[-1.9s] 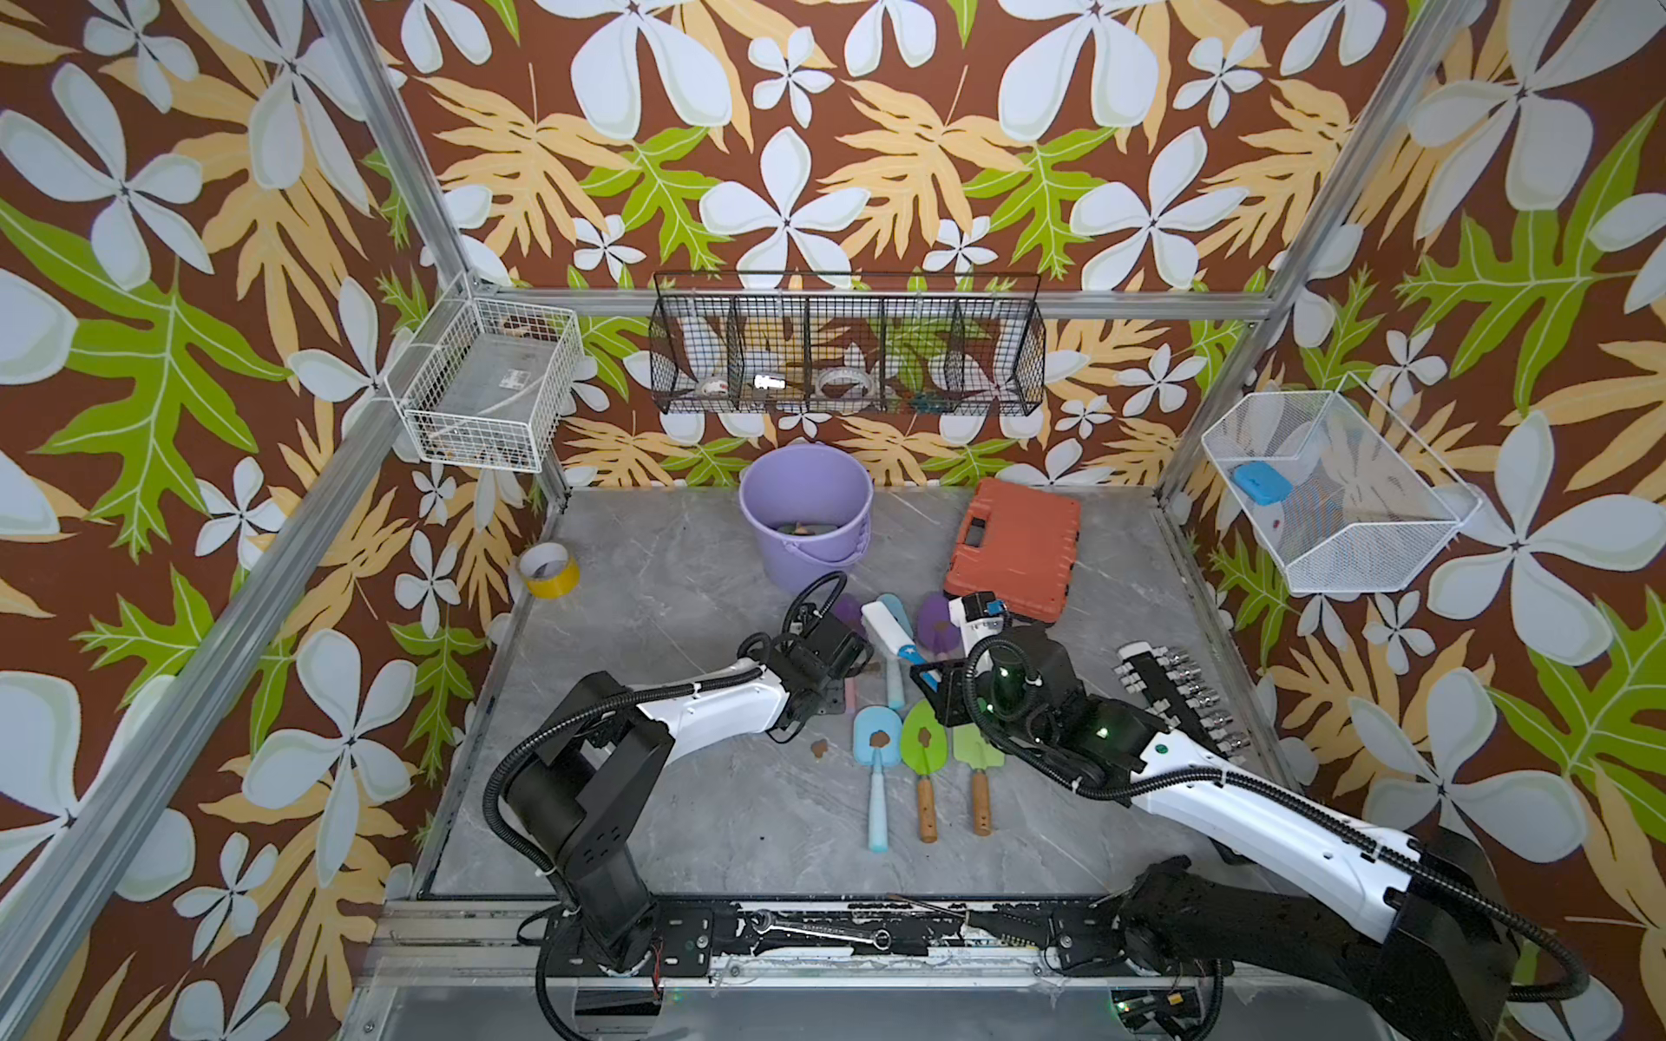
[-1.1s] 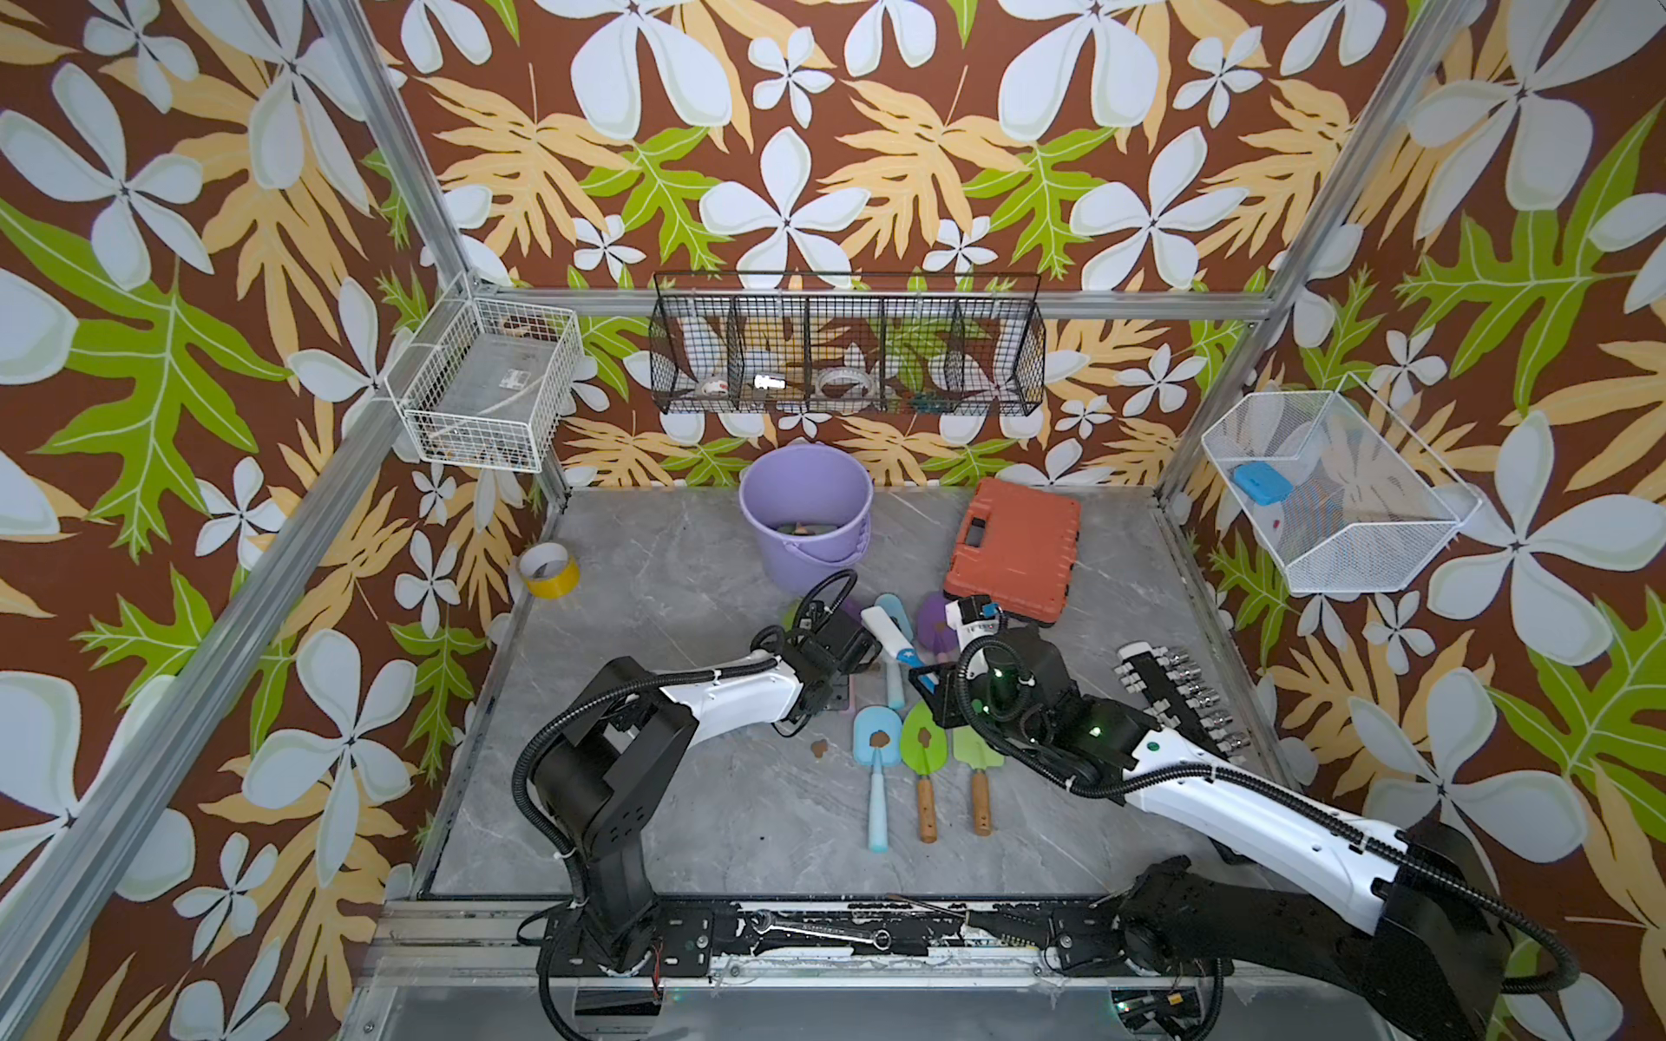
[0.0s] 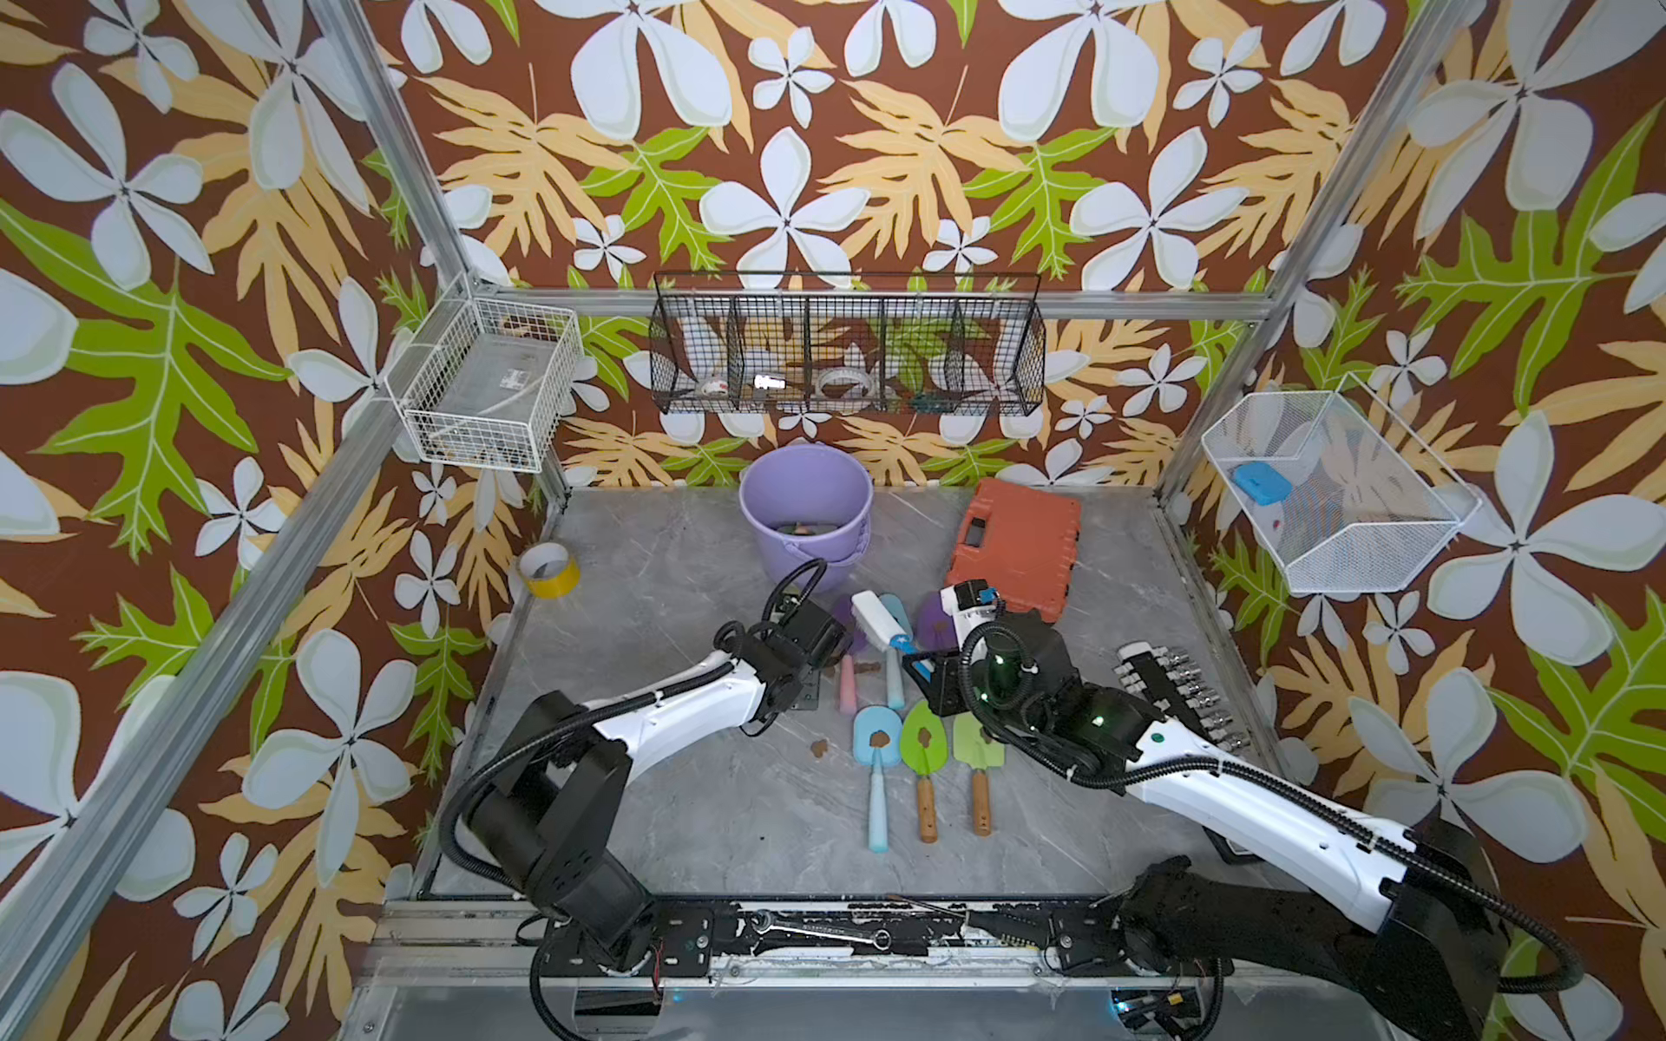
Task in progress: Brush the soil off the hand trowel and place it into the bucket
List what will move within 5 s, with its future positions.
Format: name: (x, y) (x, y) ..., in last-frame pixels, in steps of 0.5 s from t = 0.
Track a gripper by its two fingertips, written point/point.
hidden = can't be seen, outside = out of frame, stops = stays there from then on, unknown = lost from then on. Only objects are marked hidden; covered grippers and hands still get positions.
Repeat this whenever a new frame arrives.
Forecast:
white brush with blue handle: (893, 635) (841, 676) (815, 695) (809, 699) (806, 704) (805, 711) (804, 713) (815, 685) (852, 619) (871, 627) (875, 631)
green trowel with yellow handle: hidden (758, 703) (758, 704) (759, 707) (761, 709) (762, 710) (764, 711) (769, 714) (780, 712) (790, 678) (793, 664)
robot's left gripper: (775, 680)/(790, 682) (761, 741)/(777, 743) (731, 747)/(748, 749) (727, 746)/(744, 749) (733, 750)/(749, 753) (735, 750)/(751, 753) (738, 754)/(755, 757) (742, 750)/(759, 753) (784, 745)/(798, 744) (784, 704)/(785, 695) (782, 701)/(779, 693)
robot's right gripper: (905, 661)/(913, 659) (870, 682)/(877, 679) (828, 721)/(835, 716) (808, 727)/(815, 721) (815, 698)/(823, 692) (824, 691)/(832, 686) (820, 706)/(828, 702) (809, 714)/(815, 709) (871, 640)/(879, 637) (919, 639)/(927, 638) (885, 655)/(890, 656)

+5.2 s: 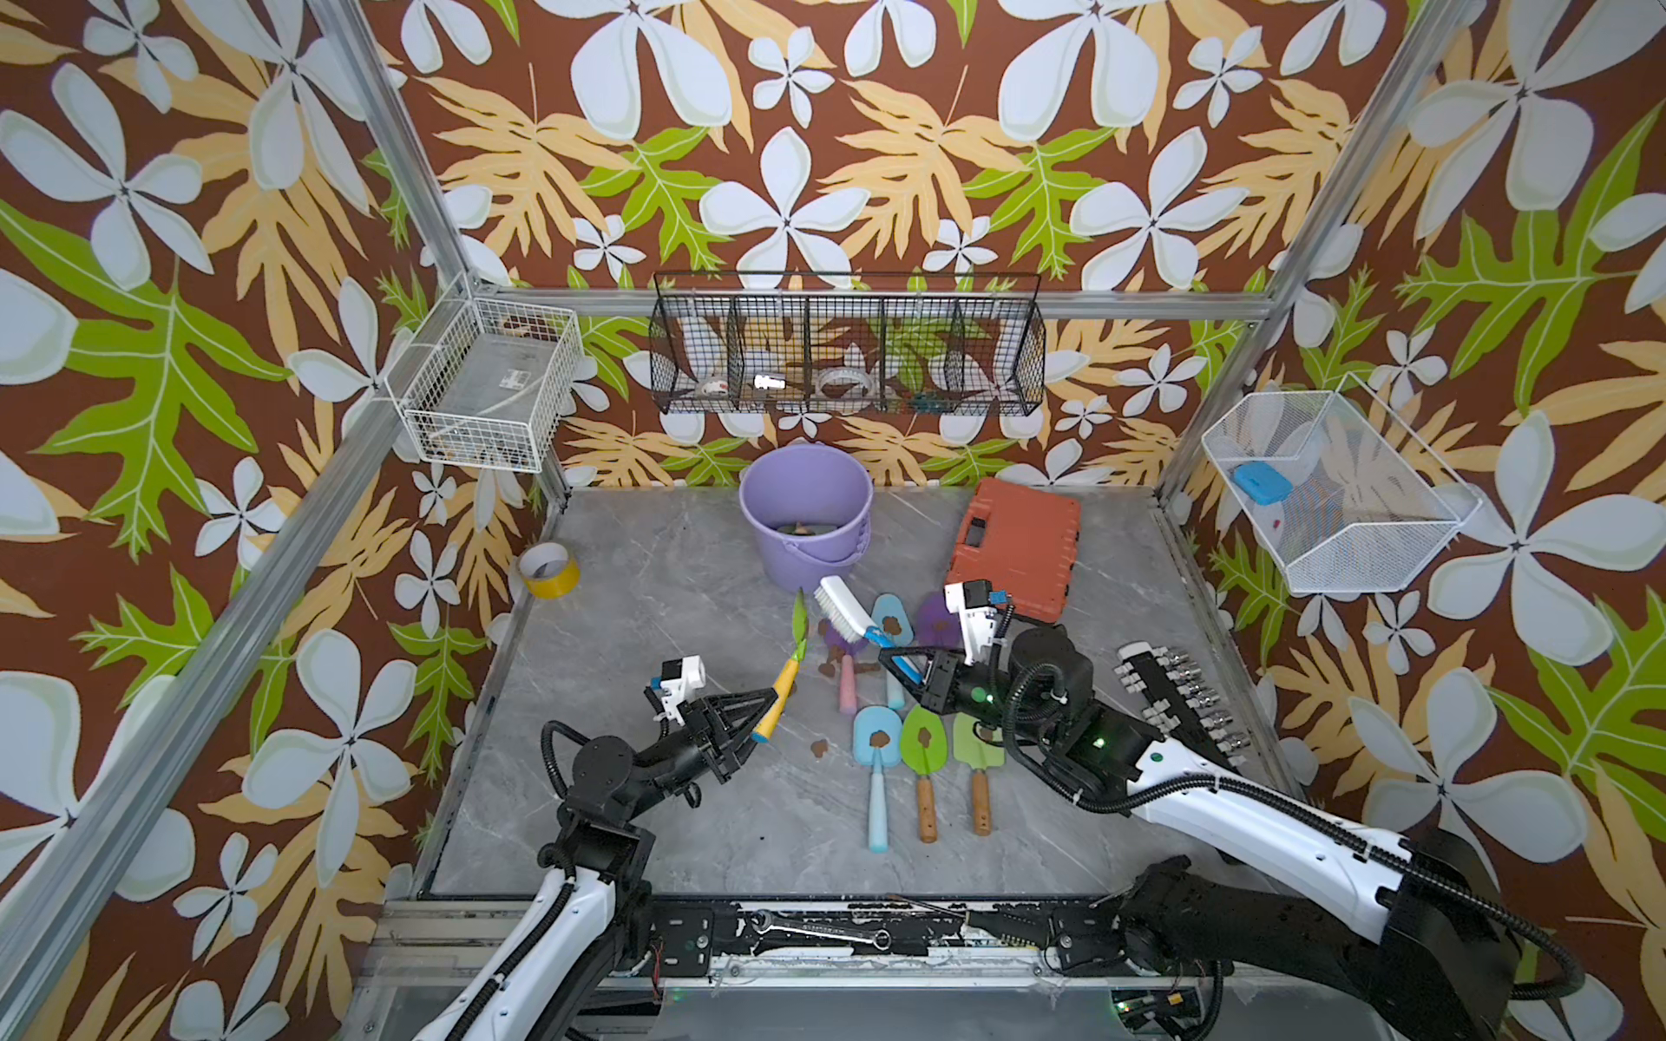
white brush with blue handle: (867, 630) (869, 634) (871, 638) (857, 644) (843, 666) (839, 669) (876, 601) (902, 587) (910, 598) (909, 613) (912, 627)
green trowel with yellow handle: (789, 669) (782, 653) (778, 639) (806, 662) hidden hidden (773, 601) hidden hidden (804, 528) (804, 528)
robot's left gripper: (776, 701)/(773, 693) (774, 695)/(771, 686) (763, 659)/(767, 650) (778, 700)/(795, 702) (755, 703)/(772, 709) (753, 704)/(770, 709) (751, 676)/(768, 680) (765, 547)/(782, 548) (775, 512)/(810, 512) (758, 542)/(801, 538) (792, 672)/(833, 671)
robot's right gripper: (881, 655)/(886, 656) (863, 682)/(868, 682) (887, 657)/(894, 657) (883, 657)/(890, 655) (839, 690)/(846, 687) (813, 690)/(821, 686) (882, 612)/(890, 609) (912, 617)/(921, 615) (924, 613)/(932, 612) (926, 623)/(934, 622) (916, 661)/(925, 660)

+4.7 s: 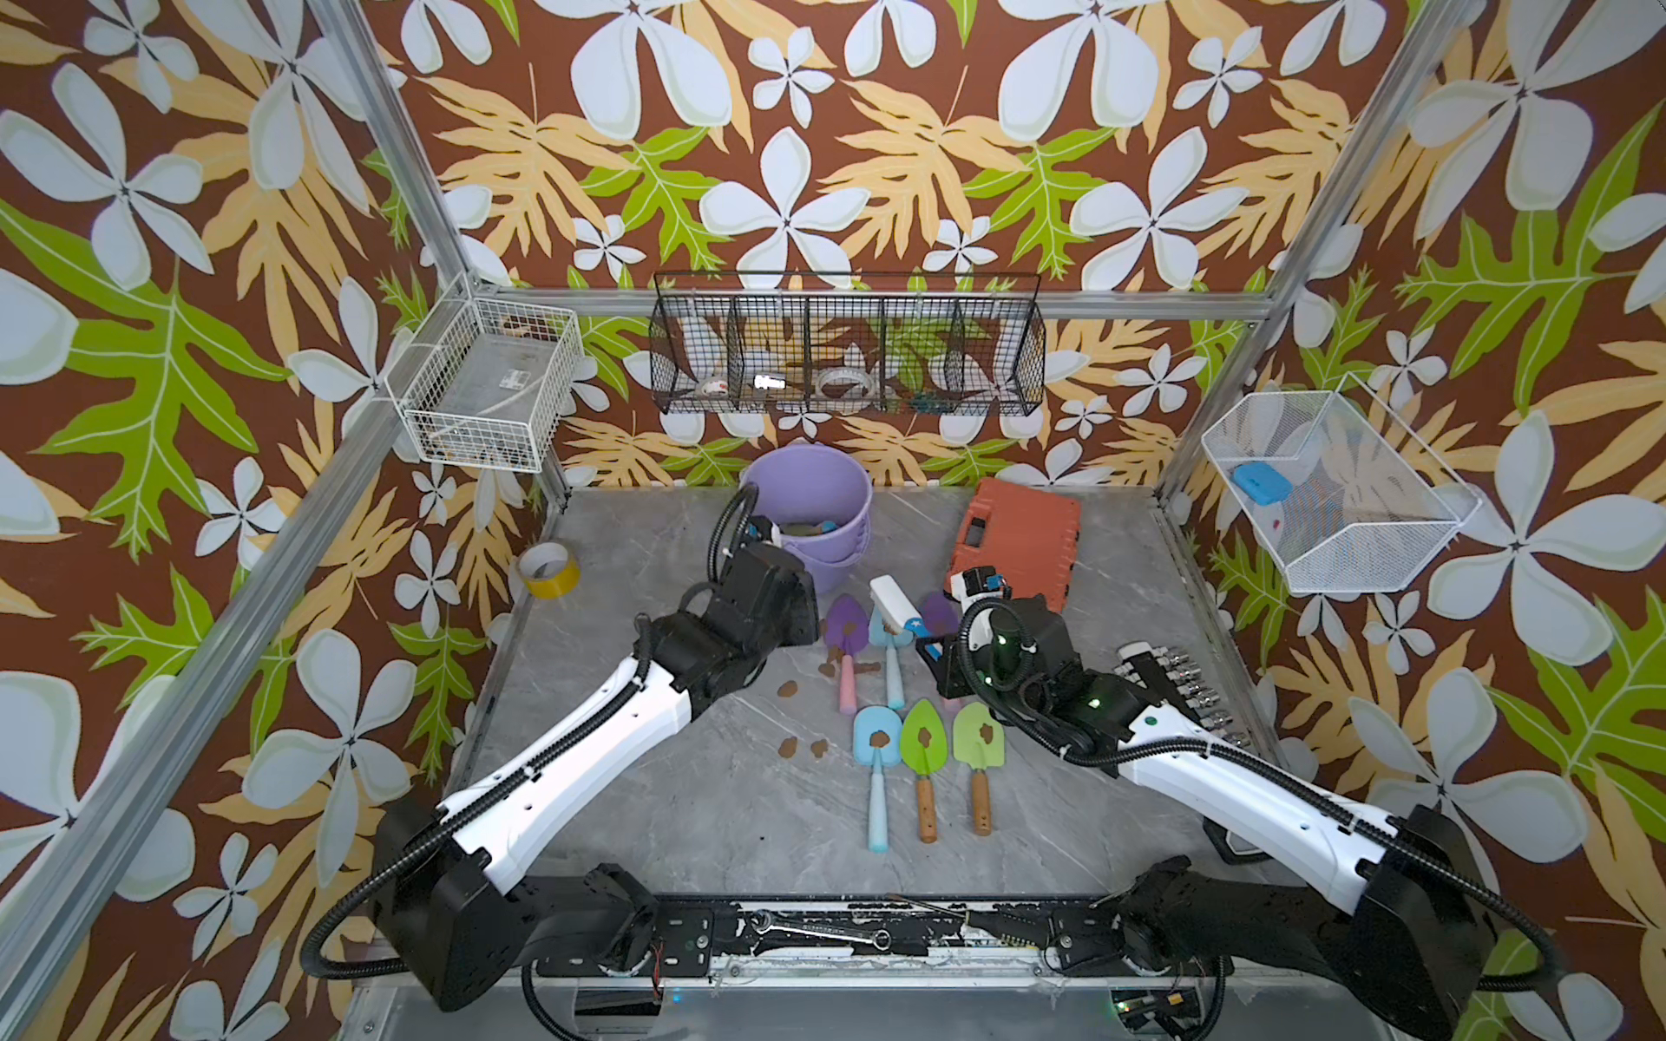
white brush with blue handle: (908, 619) (914, 632) (925, 635) (930, 638) (932, 640) (931, 640) (929, 638) (854, 677) (822, 689) (804, 692) (807, 703)
purple trowel with pink handle: (846, 651) (846, 651) (846, 651) (846, 651) (846, 651) (846, 651) (839, 647) (811, 668) (793, 686) (778, 700) (776, 705)
robot's left gripper: (773, 601)/(814, 598) (811, 683)/(851, 683) (842, 679)/(880, 679) (835, 688)/(868, 690) (835, 689)/(859, 690) (835, 688)/(850, 690) (819, 679)/(835, 681) (788, 724)/(803, 727) (761, 738)/(777, 740) (747, 752)/(764, 753) (748, 756)/(764, 756)
robot's right gripper: (919, 643)/(927, 642) (923, 658)/(931, 658) (936, 659)/(945, 659) (942, 664)/(951, 664) (943, 666)/(951, 665) (942, 664)/(951, 664) (939, 664)/(947, 664) (875, 693)/(882, 690) (838, 677)/(847, 672) (815, 699)/(823, 694) (812, 716)/(819, 710)

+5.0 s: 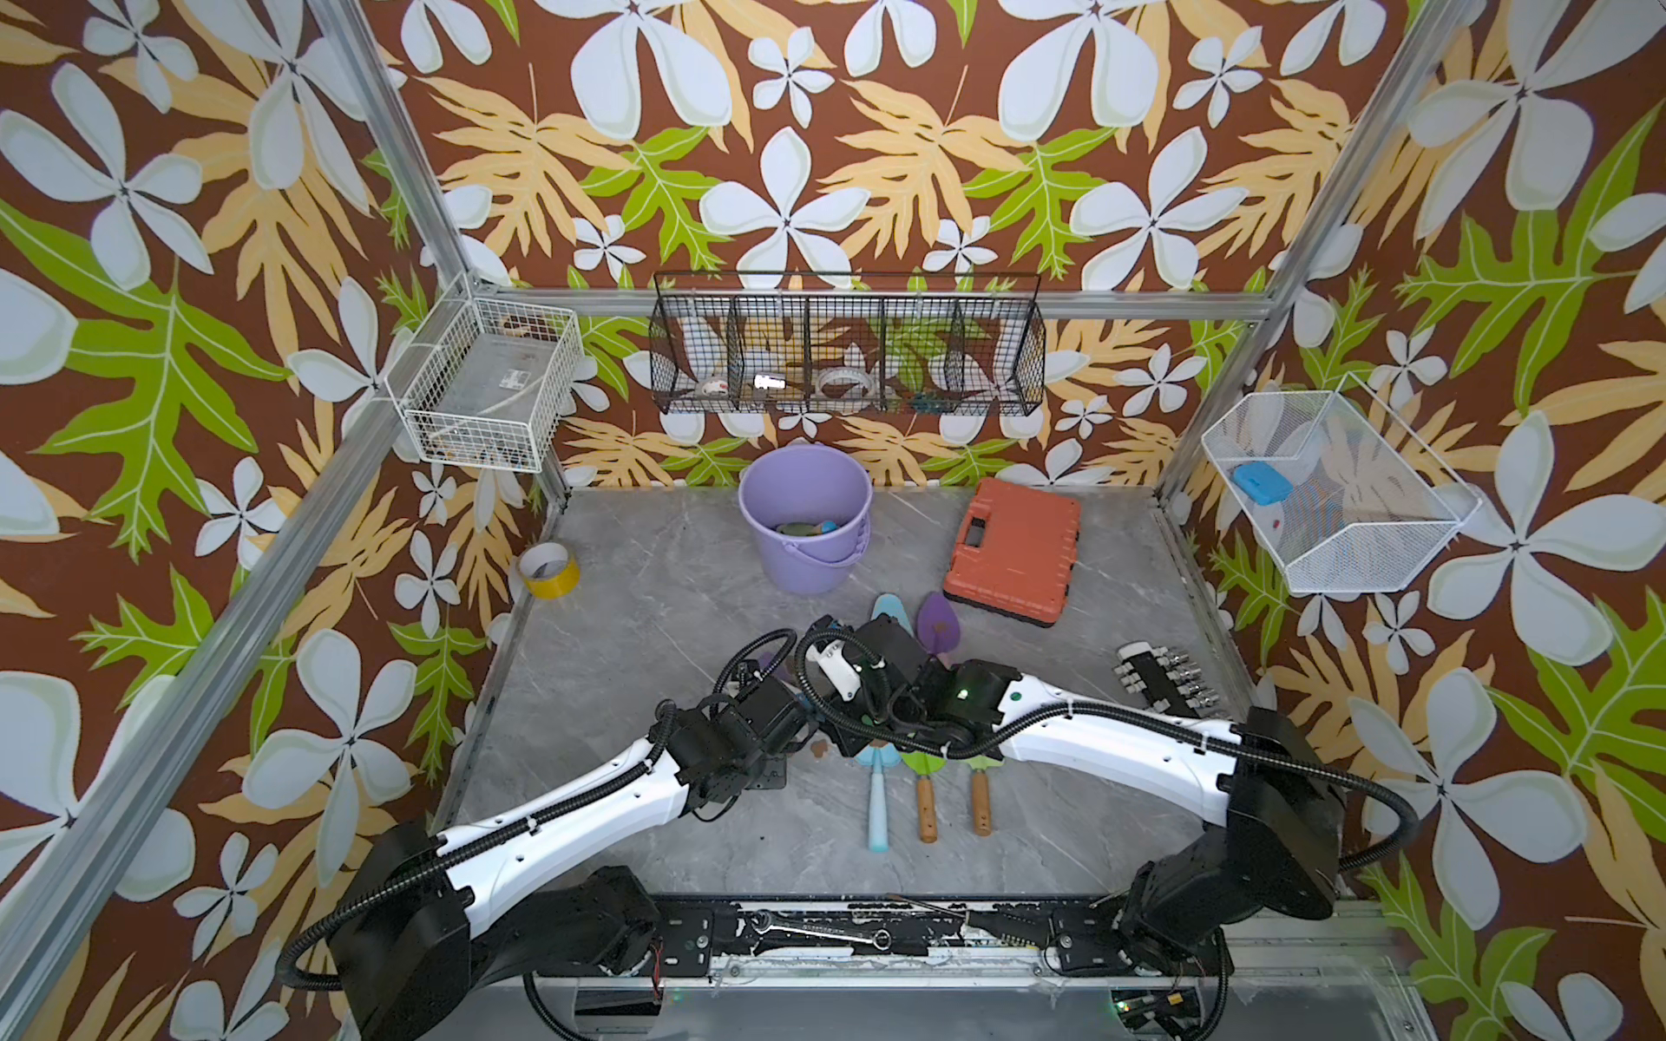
white brush with blue handle: (807, 703) (802, 682) (804, 682) (820, 653) (814, 667) (888, 615) (894, 611) (888, 624) (889, 636) (886, 647) (873, 651)
purple trowel with pink handle: (776, 705) (771, 708) (768, 708) (768, 710) (781, 707) (812, 681) (810, 666) (808, 663) (805, 658) stops
robot's left gripper: (748, 756)/(764, 756) (753, 752)/(770, 752) (756, 757)/(772, 757) (762, 754)/(778, 753) (764, 755)/(780, 754) (793, 730)/(801, 726) (795, 711)/(791, 706) (795, 709)/(791, 704) (793, 704)/(790, 697) (787, 699)/(784, 693) (786, 692)/(787, 687)
robot's right gripper: (812, 716)/(819, 710) (810, 695)/(817, 691) (818, 697)/(826, 692) (823, 685)/(832, 680) (830, 683)/(838, 678) (916, 636)/(925, 635) (905, 638)/(910, 639) (898, 653)/(902, 653) (897, 671)/(901, 670) stops

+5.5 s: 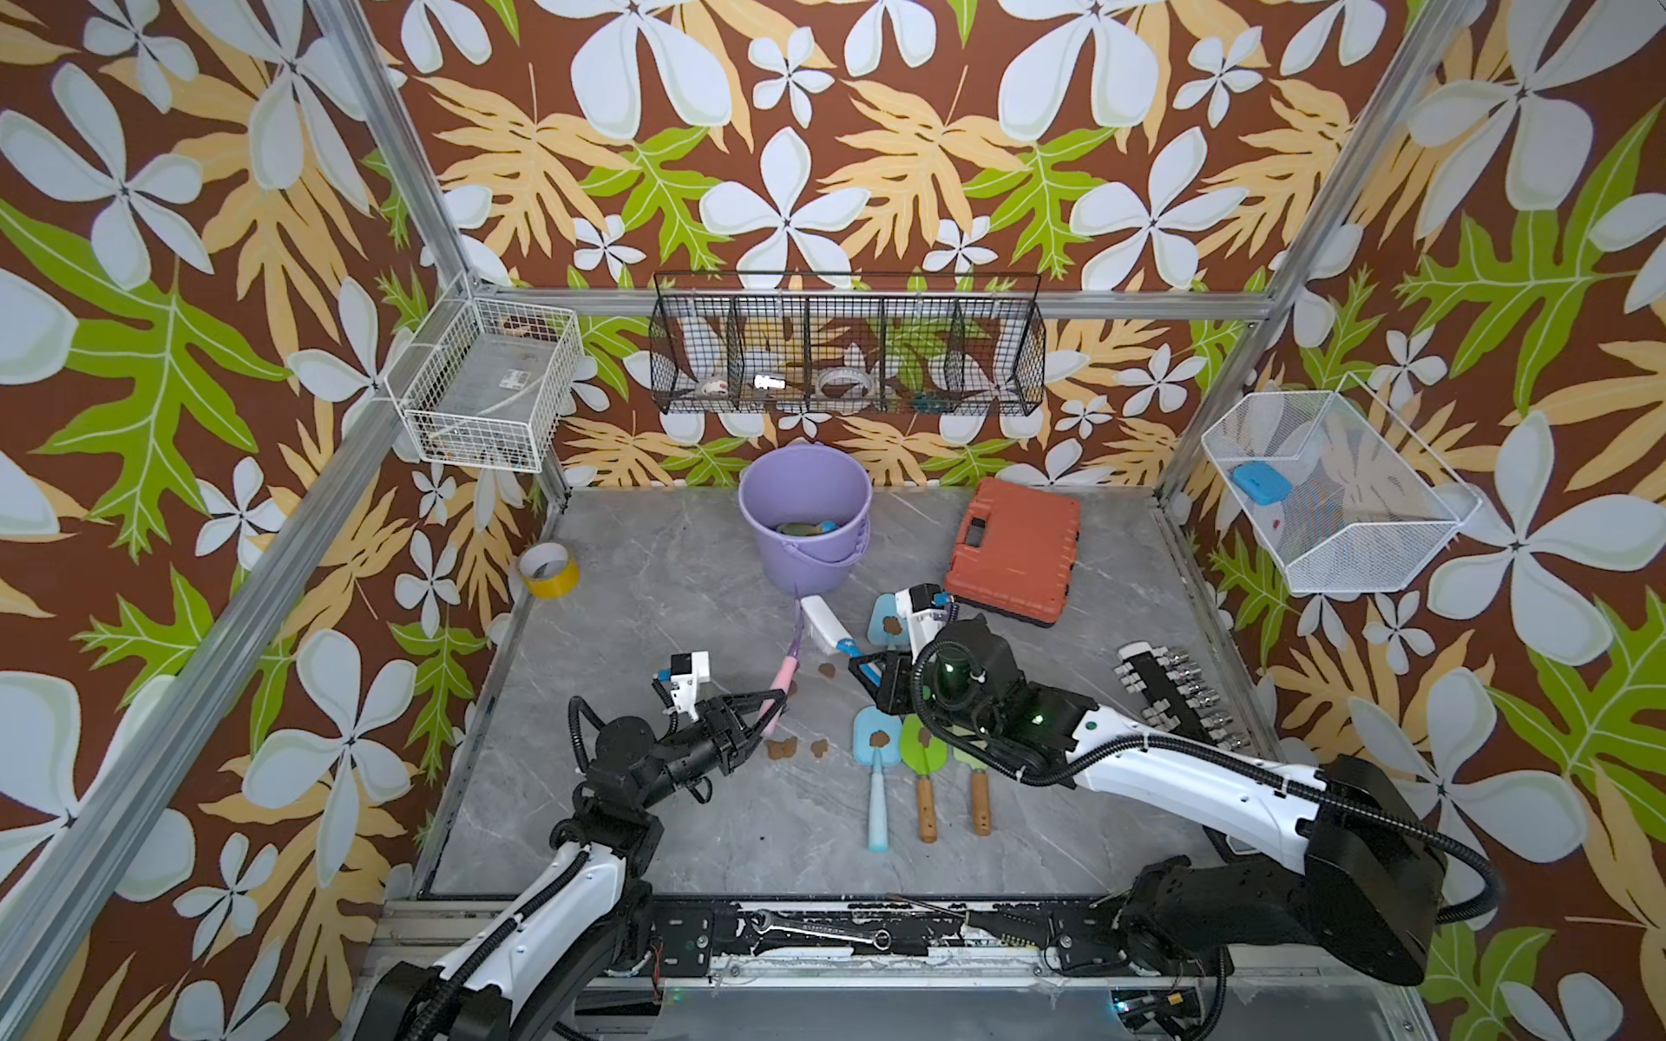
white brush with blue handle: (843, 645) (836, 617) (847, 673) (840, 684) (861, 630) (906, 604) (924, 601) (933, 610) (938, 647) stops
purple trowel with pink handle: (786, 666) (789, 656) (806, 670) (814, 671) (802, 646) hidden hidden hidden (797, 528) stops
robot's left gripper: (783, 702)/(784, 695) (784, 688)/(790, 682) (777, 713)/(794, 715) (770, 715)/(787, 719) (768, 708)/(785, 713) (761, 581)/(779, 583) (771, 514)/(797, 515) (787, 576)/(811, 578) (834, 750)/(868, 754) (873, 801)/(914, 811) (863, 812)/(897, 820)
robot's right gripper: (850, 665)/(858, 665) (846, 641)/(853, 640) (842, 689)/(850, 685) (852, 674)/(859, 670) (872, 645)/(880, 642) (921, 629)/(930, 627) (934, 631)/(943, 629) (946, 633)/(954, 632) (950, 670)/(958, 670) (955, 679)/(963, 679) (956, 682)/(965, 682)

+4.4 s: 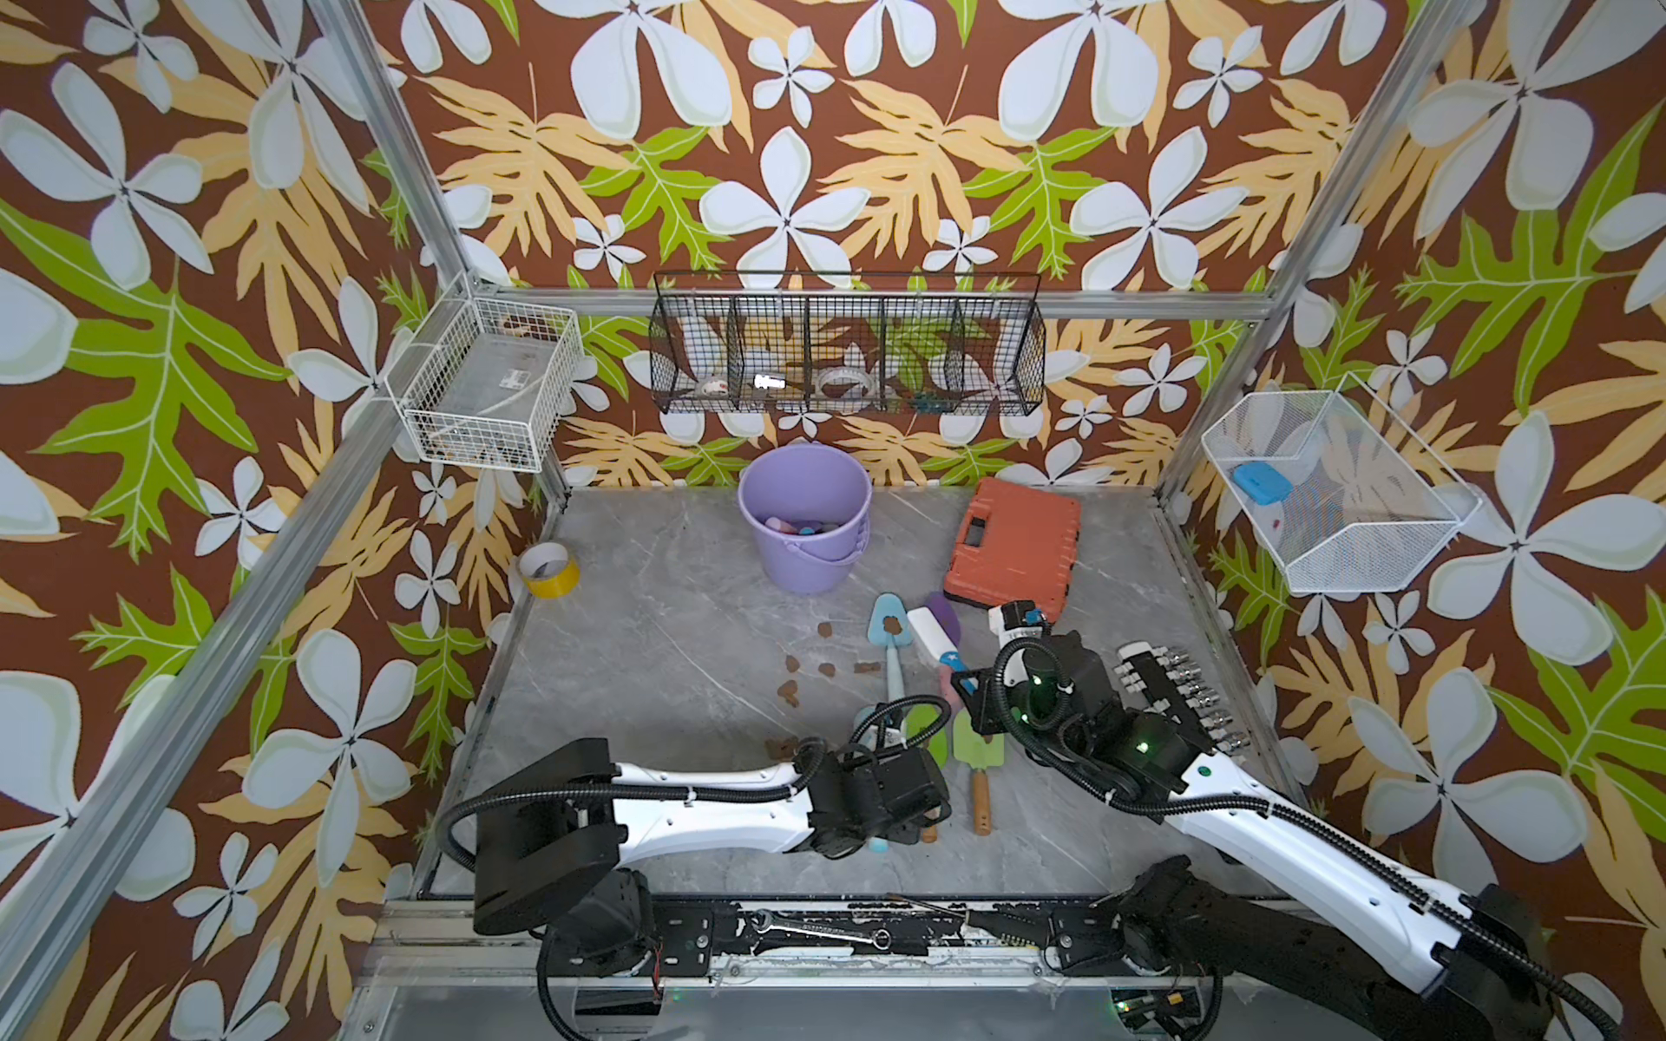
white brush with blue handle: (942, 653) (944, 656) (945, 658) (943, 655) (926, 654) (844, 696) (823, 705) stops
light blue square-blade trowel: (877, 770) (877, 770) (877, 770) (873, 759) (827, 722) (786, 720) (769, 723) stops
robot's left gripper: (874, 794)/(915, 803) (865, 811)/(900, 819) (865, 814)/(892, 821) (852, 804)/(867, 808) (795, 761)/(810, 766) (763, 776)/(778, 782) (744, 772)/(759, 777) (741, 770)/(757, 775) (746, 765)/(761, 769) stops
robot's right gripper: (954, 678)/(962, 678) (956, 681)/(964, 681) (956, 682)/(965, 682) (953, 680)/(961, 680) (943, 671)/(951, 670) (844, 720)/(851, 715) (851, 703)/(859, 698) (846, 706)/(854, 701) (836, 716)/(843, 710) (836, 731)/(844, 725) (829, 733)/(836, 726)

